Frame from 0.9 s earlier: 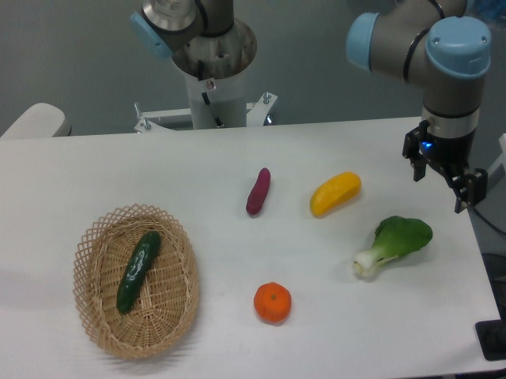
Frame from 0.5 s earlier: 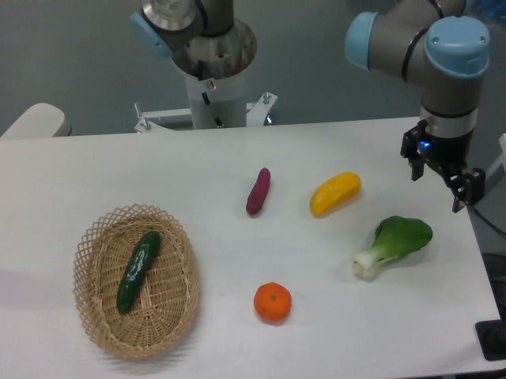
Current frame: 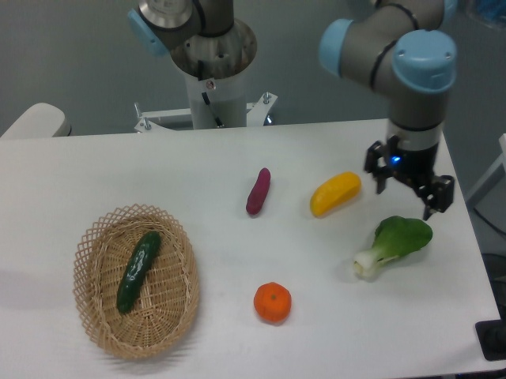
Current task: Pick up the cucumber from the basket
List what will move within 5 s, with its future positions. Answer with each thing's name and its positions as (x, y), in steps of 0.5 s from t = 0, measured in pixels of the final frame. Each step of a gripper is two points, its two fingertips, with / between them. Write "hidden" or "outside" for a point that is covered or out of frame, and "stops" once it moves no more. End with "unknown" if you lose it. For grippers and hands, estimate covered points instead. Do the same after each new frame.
dark green cucumber: (138, 271) (138, 271) (138, 271) (138, 271) (138, 271) (138, 271) (137, 273) (137, 276) (149, 282) (244, 270) (341, 232)
gripper: (428, 216)/(387, 191) (348, 226)/(298, 218) (248, 223)/(201, 218) (182, 241)/(137, 232) (164, 259)/(122, 248) (160, 266)/(120, 254) (154, 266)/(122, 256) (142, 266)/(133, 264) (150, 272)/(141, 270) (247, 263)/(238, 260) (360, 228)/(351, 223)

